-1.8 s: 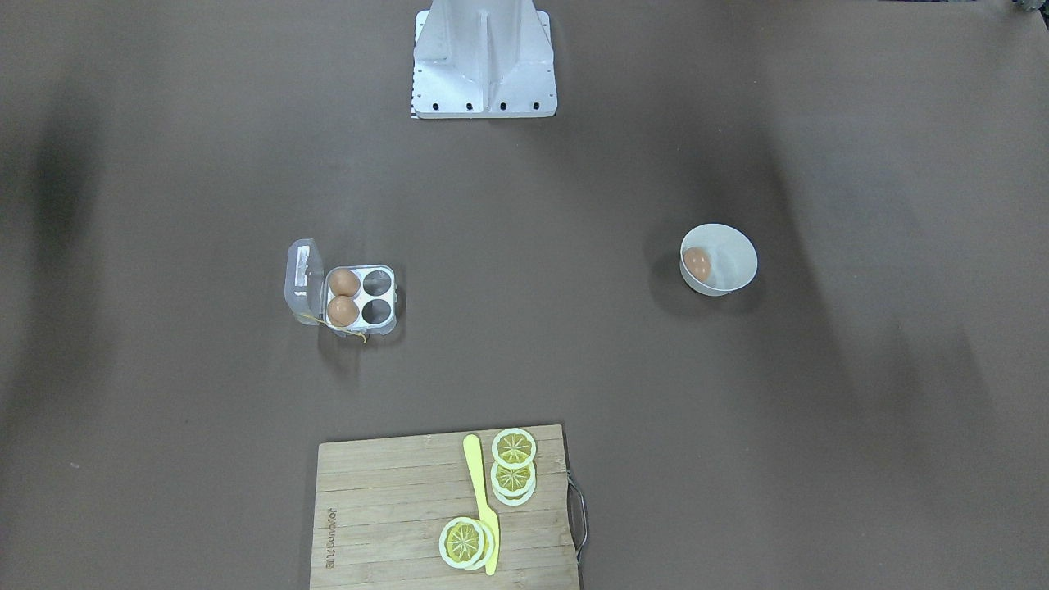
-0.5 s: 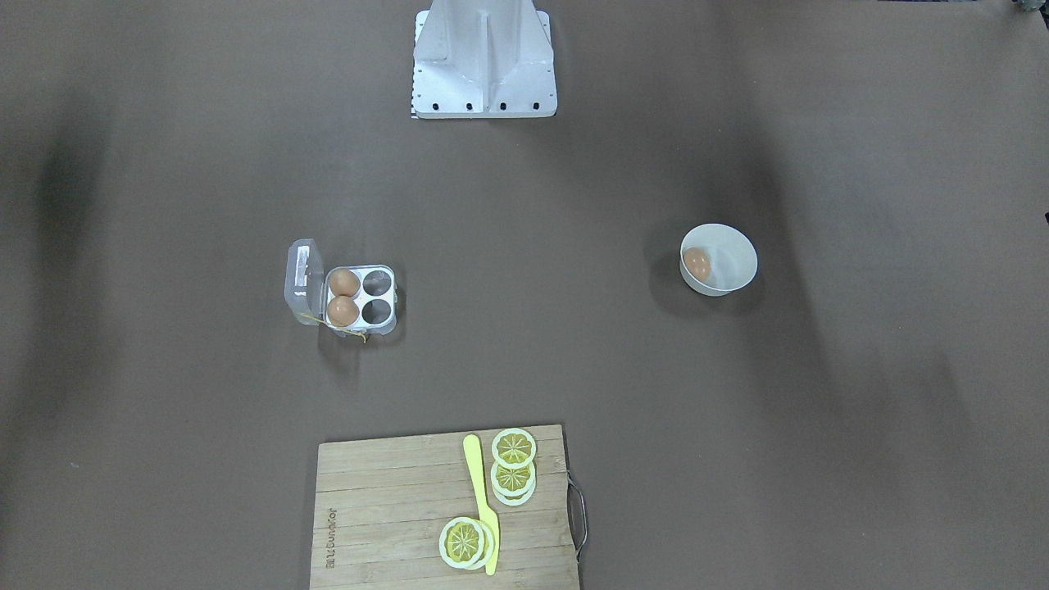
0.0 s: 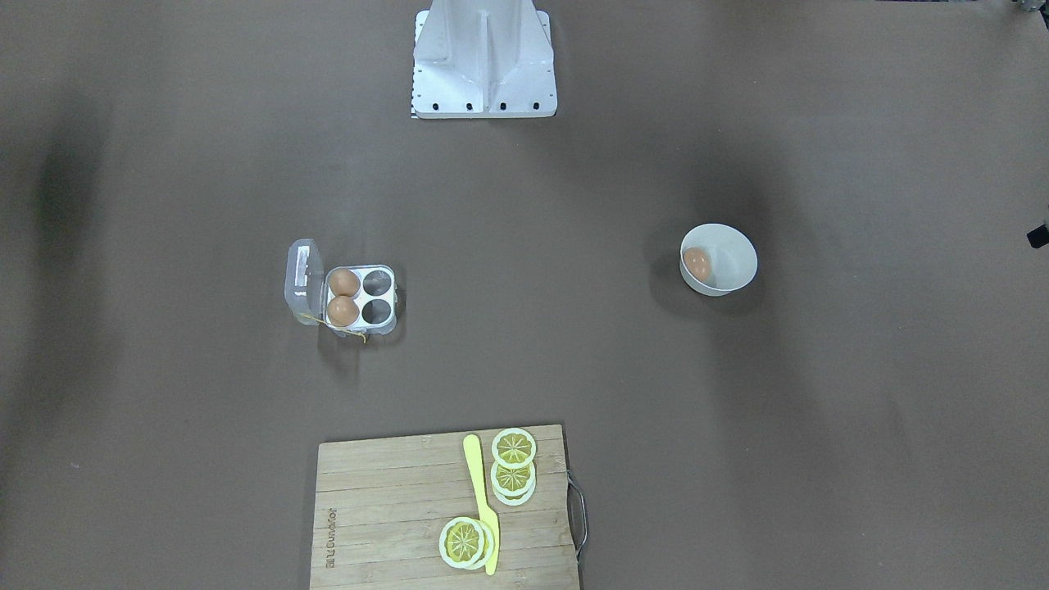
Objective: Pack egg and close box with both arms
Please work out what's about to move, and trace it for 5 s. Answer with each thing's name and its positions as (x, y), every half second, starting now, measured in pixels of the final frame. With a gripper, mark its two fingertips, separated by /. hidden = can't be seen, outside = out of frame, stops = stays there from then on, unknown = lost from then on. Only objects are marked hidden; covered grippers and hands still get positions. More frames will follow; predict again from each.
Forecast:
robot's left gripper: outside/(1029, 243) (982, 277)/(929, 257) (867, 277)/(815, 257) (785, 277)/(734, 260) (764, 277)/(713, 264) (758, 268)/(710, 259) (741, 256)/(695, 246) (733, 256)/(687, 246) (735, 255)/(689, 246) (734, 260)/(689, 252) (726, 261)/(684, 254)

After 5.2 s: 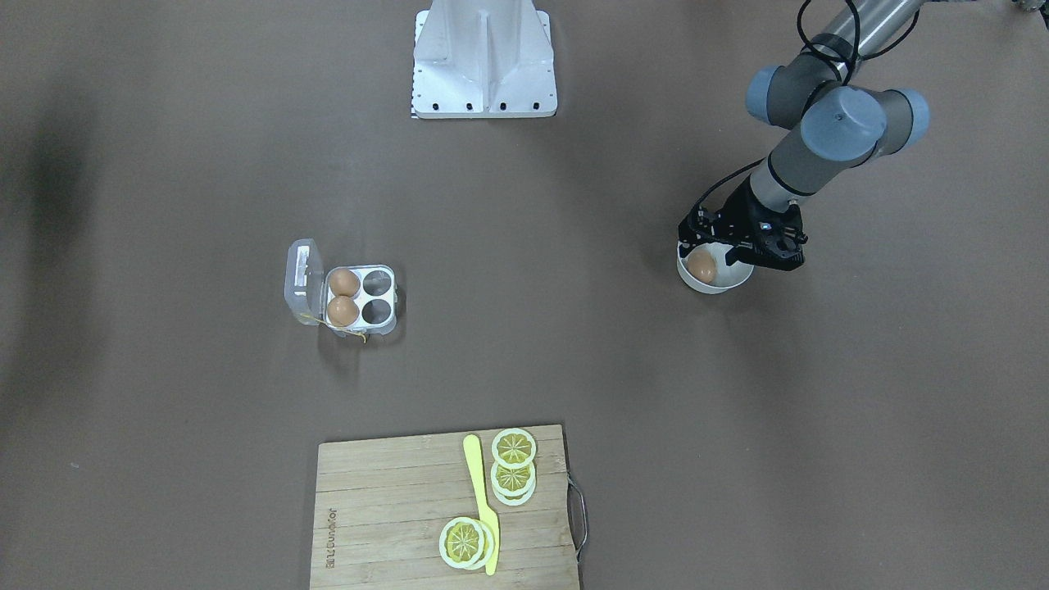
brown egg: (701, 265) (702, 267) (703, 268) (703, 268) (703, 264) (700, 252) (696, 240) (645, 242) (576, 250) (507, 259) (455, 262)
robot's left gripper: (724, 263)/(682, 255) (721, 271)/(678, 264) (717, 274)/(681, 268) (710, 274)/(685, 269) (710, 269)/(686, 265) (705, 247)/(681, 241) (708, 237)/(684, 230) (662, 243)/(636, 235) (587, 253)/(560, 245) (521, 257)/(493, 248) (469, 262)/(440, 252)

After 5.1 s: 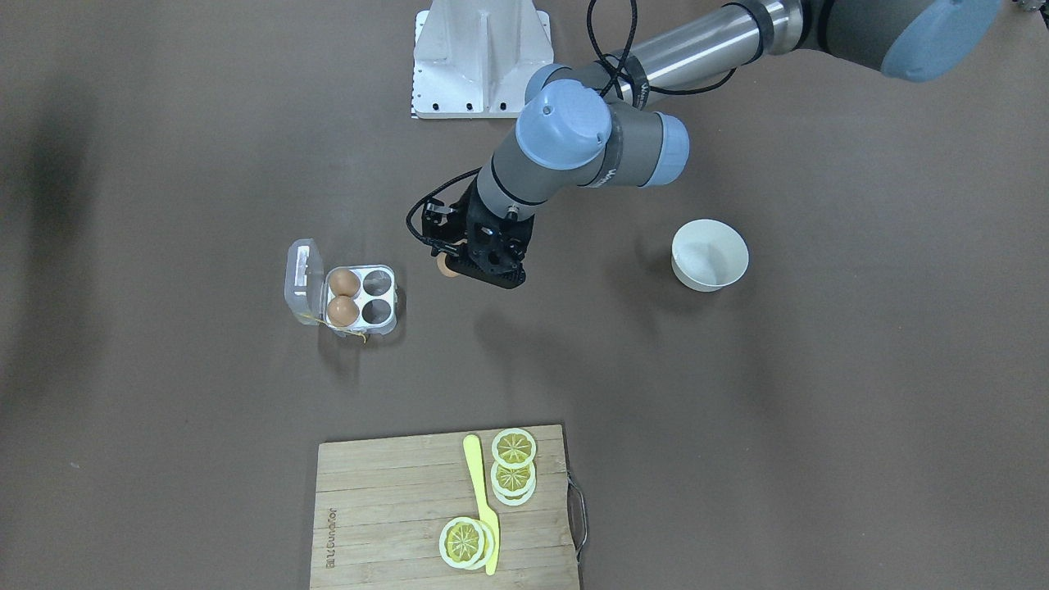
brown egg: (449, 262) (426, 259) (404, 255) (385, 254) (377, 261) (369, 268) (373, 281) (376, 287) (377, 289) (376, 296) (376, 303)
robot's left gripper: (464, 264)/(435, 253) (427, 268)/(398, 257) (409, 261)/(381, 250) (392, 255)/(365, 244) (380, 256)/(352, 244) (380, 270)/(351, 259) (387, 288)/(358, 279) (395, 296)/(366, 287) (390, 294)/(361, 285) (400, 294)/(353, 280) (410, 290)/(352, 272)

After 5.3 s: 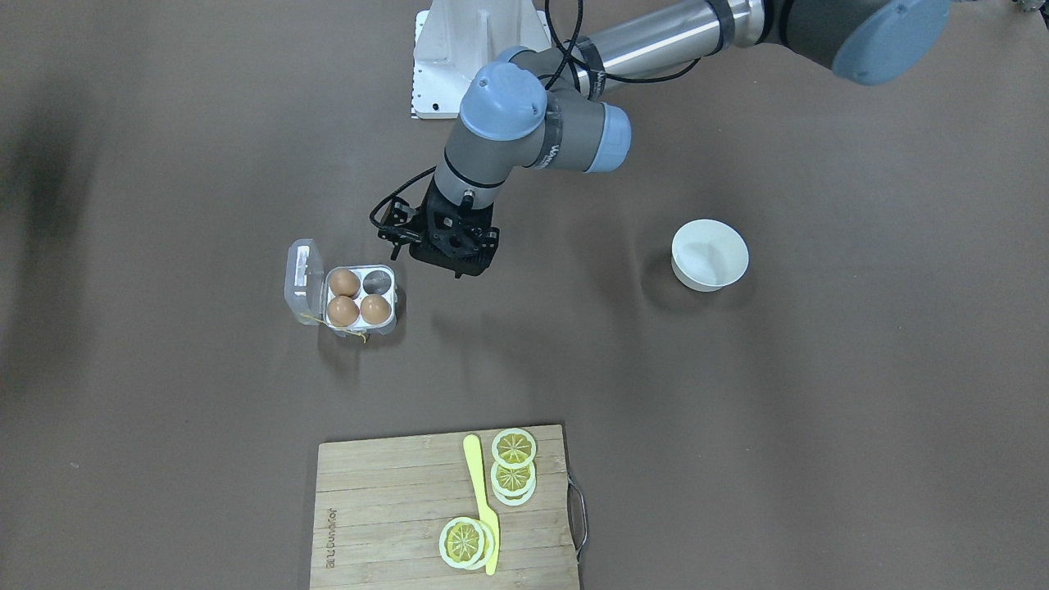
robot's left gripper: (452, 277)/(394, 259) (560, 275)/(502, 257) (702, 260)/(641, 241) (853, 247)/(791, 227) (949, 239)/(886, 219) (988, 239)/(926, 219) (997, 234)/(937, 214) (1000, 229)/(940, 208) stops
robot's right gripper: outside outside outside (20, 252)/outside (144, 260)/(139, 262) (226, 265)/(226, 265) (252, 282)/(252, 282) (270, 299)/(270, 299) (288, 316)/(288, 317) (313, 314)/(313, 314) (342, 306)/(342, 306)

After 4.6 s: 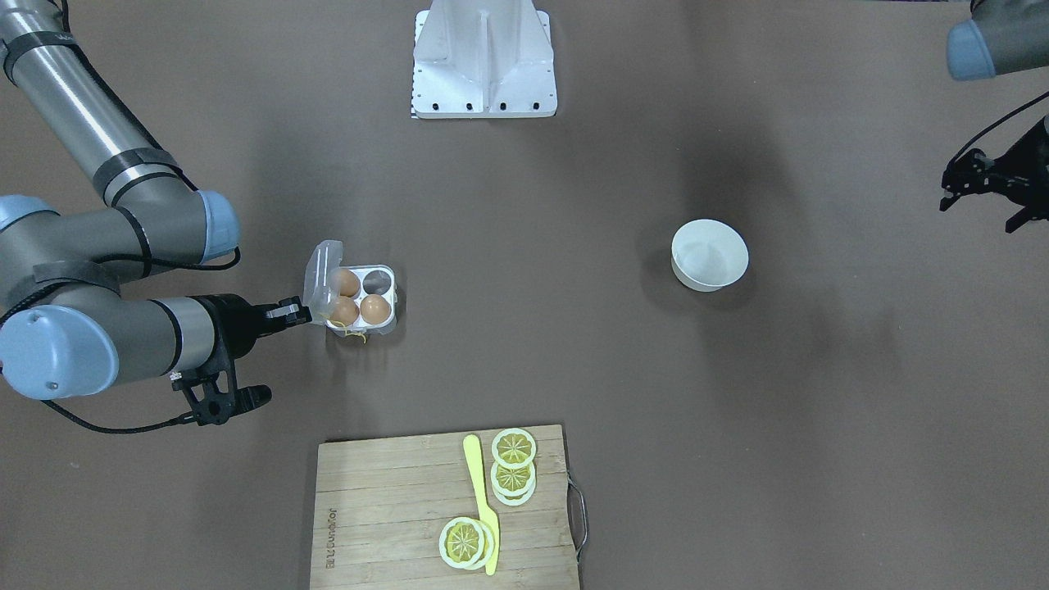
robot's left gripper: (1005, 228)/(944, 208) (1007, 228)/(946, 208) (1010, 226)/(949, 206) (1008, 221)/(949, 199) (1012, 218)/(953, 197) (1018, 214)/(960, 195) (1026, 210)/(969, 193) outside/(999, 210) outside/(1035, 236) outside outside
robot's right gripper: (322, 312)/(322, 312) (341, 307)/(341, 307) (269, 335)/(263, 337) (172, 338)/(135, 349) (47, 341)/outside outside outside outside outside outside outside

